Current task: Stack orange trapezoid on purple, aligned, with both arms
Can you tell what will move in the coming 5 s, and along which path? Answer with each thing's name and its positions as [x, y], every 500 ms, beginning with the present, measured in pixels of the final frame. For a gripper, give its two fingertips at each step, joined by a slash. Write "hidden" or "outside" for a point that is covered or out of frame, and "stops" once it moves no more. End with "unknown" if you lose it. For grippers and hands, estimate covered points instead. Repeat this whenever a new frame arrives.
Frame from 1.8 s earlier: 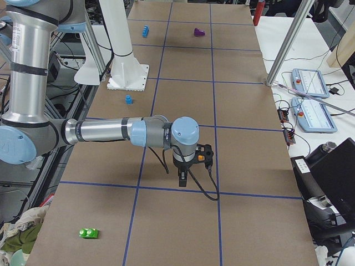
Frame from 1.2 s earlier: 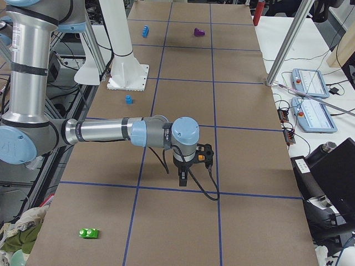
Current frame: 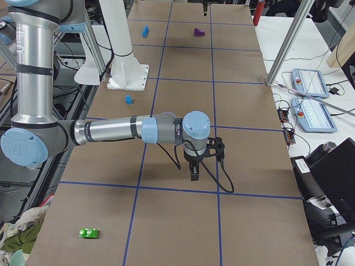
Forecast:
purple trapezoid block: [199, 33] [199, 33] [199, 33] [199, 33] [201, 32] [204, 32] [208, 42] [210, 61] [208, 71] [206, 77] [205, 78]
robot's left gripper: [203, 13]/[204, 18] [199, 24]/[200, 30] [199, 29]/[199, 34] [197, 31]/[198, 36] [197, 34]/[197, 36] [201, 33]/[200, 35] [207, 43]/[206, 45] [209, 61]/[206, 63] [208, 73]/[205, 75] [204, 77]/[201, 79] [206, 76]/[199, 81]
robot's right gripper: [192, 157]/[194, 177] [192, 155]/[194, 175] [193, 155]/[194, 174] [193, 155]/[195, 174] [193, 154]/[195, 174] [193, 154]/[195, 173] [196, 152]/[198, 172] [200, 152]/[202, 172] [201, 150]/[202, 170] stops

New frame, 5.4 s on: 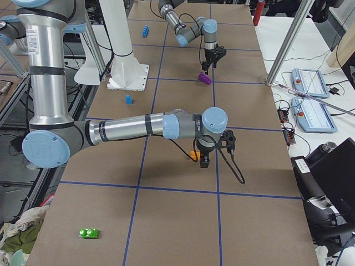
orange trapezoid block: [196, 156] [196, 156] [196, 156] [196, 156] [196, 156] [196, 156] [196, 154] [202, 124] [208, 93] [215, 62] [212, 63]
robot's left gripper: [214, 69]/[206, 75] [223, 45]/[217, 51] [222, 36]/[216, 43] [221, 36]/[216, 42] [221, 36]/[216, 42] [221, 36]/[215, 42] [221, 36]/[215, 42] [220, 34]/[215, 40] [221, 23]/[216, 30] [221, 12]/[215, 18] [218, 12]/[213, 18]
robot's right gripper: [202, 145]/[202, 163] [201, 141]/[201, 157] [195, 142]/[195, 156] [195, 145]/[195, 159] [194, 149]/[196, 163] [195, 151]/[196, 162] [194, 151]/[195, 158] [200, 134]/[200, 139] [213, 91]/[212, 96] [215, 60]/[212, 62] [208, 61]/[205, 63]

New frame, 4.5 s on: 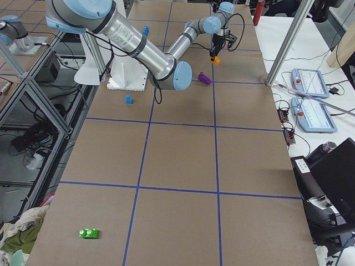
orange trapezoid block: [215, 60] [212, 63] [209, 66] [207, 70] [205, 72] [205, 72] stops
robot's right gripper: [214, 59]/[212, 62] [208, 62]/[205, 64] [208, 66]/[205, 67] [206, 69]/[203, 71] [205, 70]/[202, 72] [205, 71]/[202, 73] [203, 72]/[201, 74] stops

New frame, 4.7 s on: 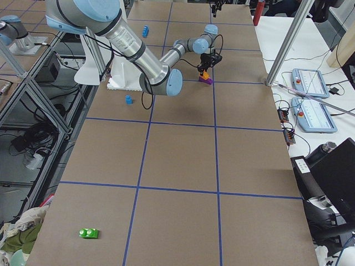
robot's left gripper: [218, 13]/[213, 19] [218, 13]/[213, 19] [218, 13]/[213, 19] [218, 9]/[213, 15] outside/[208, 1] outside outside outside stops
robot's right gripper: [204, 74]/[201, 76] [207, 73]/[202, 77] [211, 66]/[204, 72] [212, 63]/[206, 71] [214, 100]/[214, 112] [204, 141]/[204, 157] [196, 157]/[195, 175] [191, 160]/[188, 178] stops

